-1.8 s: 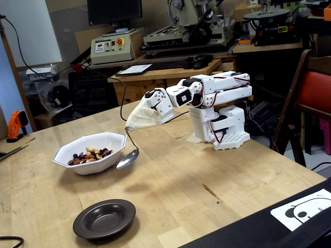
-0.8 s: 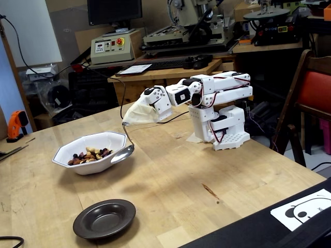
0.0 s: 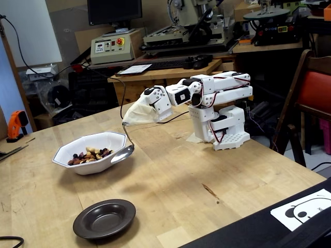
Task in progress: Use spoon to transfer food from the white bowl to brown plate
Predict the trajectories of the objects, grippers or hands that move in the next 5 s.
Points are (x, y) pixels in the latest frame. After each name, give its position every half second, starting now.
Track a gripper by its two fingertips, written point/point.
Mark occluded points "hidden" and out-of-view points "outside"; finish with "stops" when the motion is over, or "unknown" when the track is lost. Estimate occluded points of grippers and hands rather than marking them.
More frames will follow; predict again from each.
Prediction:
bent metal spoon: (126, 146) (126, 146) (126, 146) (126, 146) (126, 142) (124, 133) (116, 125) (108, 116) (110, 127) (112, 137) (109, 140)
taped white gripper: (123, 122)/(125, 125) (123, 122)/(125, 125) (123, 122)/(125, 125) (123, 122)/(125, 125) (123, 118)/(125, 122) (120, 110)/(122, 113) (110, 102)/(112, 105) (100, 94)/(102, 97) (99, 107)/(102, 109) (97, 118)/(101, 120) (96, 121)/(99, 124)

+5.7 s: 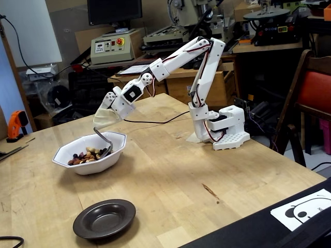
bent metal spoon: (104, 145) (103, 146) (96, 150) (101, 150) (105, 149) (107, 148) (106, 148) (104, 147) (102, 147) (102, 147) (93, 132)
pale cashew nut: (98, 157) (98, 157) (92, 159) (93, 159) (94, 159) (94, 159) (94, 159) (94, 159) (93, 159) (93, 159) (87, 140)
taped white gripper: (94, 127)/(97, 129) (93, 128)/(96, 130) (86, 133)/(89, 136) (94, 132)/(97, 136) (101, 131)/(103, 135) (103, 130)/(105, 133) (103, 130)/(105, 133) (101, 129)/(103, 132) (99, 128)/(101, 132) (99, 128)/(101, 132) (94, 112)/(96, 116)

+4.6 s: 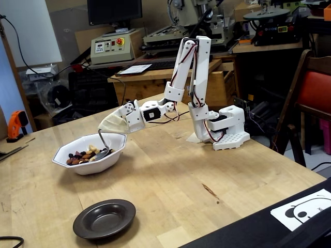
bent metal spoon: (102, 147) (91, 128) (91, 125) (91, 122) (95, 124) (102, 131) (106, 134) (101, 127) (99, 133) (109, 139) (112, 142)
pale cashew nut: (93, 159) (86, 136) (86, 133) (86, 130) (90, 134) (95, 142) (100, 145) (96, 139) (93, 146) (103, 154) (105, 158)
taped white gripper: (99, 128)/(101, 132) (93, 108)/(95, 112) (92, 104)/(94, 108) (92, 100)/(93, 103) (95, 101)/(96, 105) (100, 107)/(102, 110) (104, 108)/(106, 112) (100, 101)/(102, 104) (95, 106)/(98, 110) (105, 112)/(107, 115) (107, 114)/(110, 117)

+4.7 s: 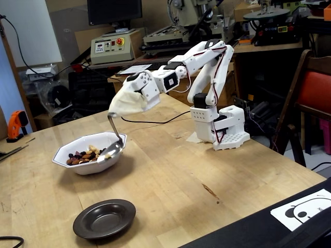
bent metal spoon: (113, 142) (111, 142) (109, 143) (109, 151) (123, 165) (126, 166) (113, 162) (101, 145) (103, 116) (107, 101) (109, 99)
pale cashew nut: (108, 157) (104, 159) (100, 161) (99, 170) (111, 188) (99, 216) (95, 223) stops
taped white gripper: (109, 114)/(111, 117) (106, 114)/(109, 118) (104, 115)/(107, 118) (103, 123)/(106, 126) (115, 137)/(118, 140) (117, 138)/(121, 142) (105, 135)/(108, 138) (95, 120)/(98, 123) (98, 91)/(101, 94) (104, 76)/(106, 80) (105, 75)/(107, 78)

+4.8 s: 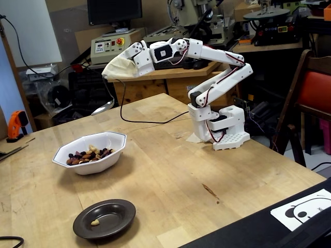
bent metal spoon: (106, 99) (113, 99) (120, 99) (128, 104) (128, 104) (128, 104) (128, 105) (129, 108) (130, 110) stops
taped white gripper: (102, 75)/(104, 78) (109, 75)/(111, 78) (116, 75)/(118, 78) (122, 81)/(124, 84) (122, 81)/(124, 84) (122, 81)/(124, 84) (122, 82)/(124, 85) (123, 85)/(125, 88) (124, 88)/(126, 91) stops

